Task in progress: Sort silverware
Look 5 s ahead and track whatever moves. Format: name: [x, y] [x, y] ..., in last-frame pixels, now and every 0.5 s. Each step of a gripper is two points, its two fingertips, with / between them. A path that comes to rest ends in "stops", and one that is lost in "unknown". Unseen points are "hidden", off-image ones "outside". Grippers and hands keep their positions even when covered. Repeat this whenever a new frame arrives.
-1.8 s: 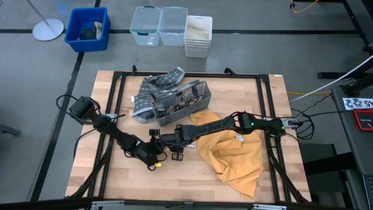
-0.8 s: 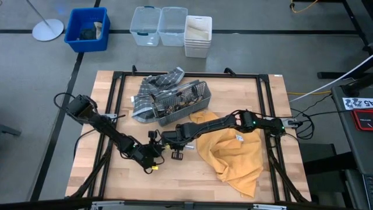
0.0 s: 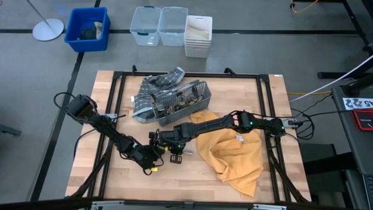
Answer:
silver table knife: [174, 150] [174, 153] [174, 156] [174, 158] [174, 159] [174, 159] [175, 157] [175, 156] [177, 158] [177, 161] [176, 162]
robot's left gripper: [165, 146]/[165, 152] [165, 148]/[164, 154] [165, 148]/[164, 154] [165, 148]/[164, 153] [164, 151]/[164, 151] [164, 152]/[164, 152] [164, 153]/[164, 153] [164, 153]/[164, 153] [168, 155]/[167, 155] [171, 160]/[171, 160] [166, 161]/[166, 161]
robot's right gripper: [174, 154]/[174, 152] [174, 156]/[175, 154] [175, 158]/[175, 156] [174, 161]/[174, 160] [174, 160]/[174, 158] [173, 160]/[174, 158] [178, 158]/[178, 154] [182, 145]/[182, 141] [181, 137]/[182, 133] [177, 135]/[178, 131] [185, 132]/[186, 128]

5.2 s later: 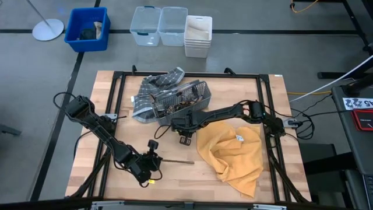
silver table knife: [175, 162] [160, 162] [146, 163] stops
robot's left gripper: [163, 159]/[163, 159] [150, 152]/[150, 152] [145, 139]/[145, 139] [146, 156]/[146, 157] [145, 162]/[145, 165] [145, 169]/[145, 172] [143, 159]/[143, 162] [144, 164]/[144, 167] [146, 163]/[146, 166] [146, 161]/[146, 167] [145, 163]/[145, 169]
robot's right gripper: [186, 132]/[188, 128] [194, 130]/[195, 126] [194, 128]/[195, 123] [190, 135]/[191, 131] [194, 152]/[194, 148] [198, 169]/[198, 164] [190, 193]/[190, 187] [188, 196]/[188, 190] stops

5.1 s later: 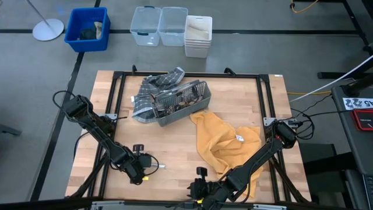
silver table knife: [146, 163] [146, 163] [146, 163] [146, 163] [147, 163] [152, 164] [156, 166] [160, 167] [164, 168] [167, 170] [166, 170]
robot's left gripper: [146, 163]/[145, 169] [146, 162]/[146, 168] [146, 162]/[146, 168] [146, 163]/[146, 167] [146, 163]/[146, 165] [150, 166]/[150, 167] [157, 166]/[157, 168] [160, 165]/[160, 167] [166, 167]/[167, 169] [170, 169]/[170, 170] [170, 169]/[171, 170]
robot's right gripper: [188, 196]/[188, 190] [188, 196]/[188, 190] [188, 196]/[188, 190] [187, 195]/[188, 189] [187, 194]/[187, 188] [182, 190]/[183, 184] [177, 179]/[177, 174] [176, 177]/[176, 172] [177, 174]/[176, 170] [177, 171]/[176, 166] [176, 170]/[176, 166]

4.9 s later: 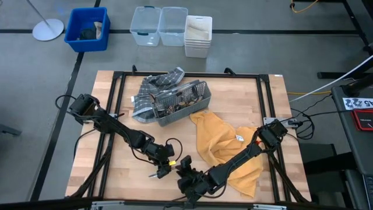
silver table knife: [166, 170] [166, 171] [167, 172] [167, 171] [167, 171] [166, 164] [165, 145] [174, 126] [193, 116] [201, 122] [189, 133]
robot's left gripper: [170, 169]/[171, 170] [170, 169]/[170, 171] [170, 169]/[170, 171] [171, 171]/[171, 172] [167, 170]/[166, 171] [149, 160]/[149, 162] [143, 153]/[143, 155] [136, 151]/[136, 153] [147, 135]/[147, 137] [155, 135]/[156, 136] [163, 140]/[163, 141]
robot's right gripper: [177, 171]/[176, 167] [175, 168]/[174, 163] [175, 167]/[174, 164] [175, 167]/[174, 166] [175, 168]/[174, 167] [174, 164]/[174, 163] [172, 148]/[172, 147] [182, 129]/[183, 128] [206, 115]/[206, 114] [194, 135]/[195, 134] [180, 148]/[180, 147]

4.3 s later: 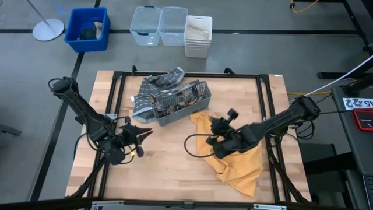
silver table knife: [206, 118] [194, 128] [182, 139] [172, 147] [172, 146] [172, 145] [169, 140] [158, 118] [154, 108] [152, 107] [155, 108]
robot's left gripper: [152, 129]/[153, 131] [158, 140]/[158, 141] [166, 141]/[166, 146] [168, 143]/[167, 150] [168, 143]/[167, 149] [168, 146]/[168, 146] [165, 140]/[165, 140] [155, 121]/[155, 121] [146, 104]/[146, 104] [147, 102]/[147, 102] [153, 105]/[153, 105]
robot's right gripper: [211, 118]/[212, 117] [186, 146]/[186, 145] [176, 150]/[176, 149] [175, 150]/[175, 149] [175, 150]/[175, 149] [175, 148]/[175, 147] [175, 149]/[175, 145] [177, 145]/[177, 141] [184, 148]/[184, 144] stops

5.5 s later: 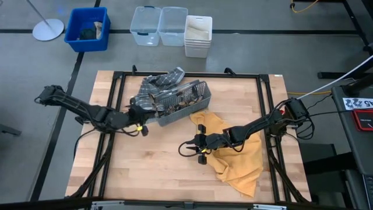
robot's left gripper: [156, 111]/[156, 111] [155, 111]/[157, 115] [146, 100]/[148, 105] [128, 93]/[130, 97] [131, 87]/[134, 90] [141, 77]/[145, 79] [147, 74]/[150, 75] [140, 88]/[143, 90] [142, 95]/[144, 98] [141, 97]/[143, 100] [141, 99]/[141, 99]
robot's right gripper: [186, 148]/[186, 144] [186, 147]/[186, 144] [177, 125]/[178, 121] [173, 80]/[174, 76] [182, 58]/[183, 55] [192, 56]/[193, 52] [201, 58]/[202, 55] [203, 62]/[204, 59] stops

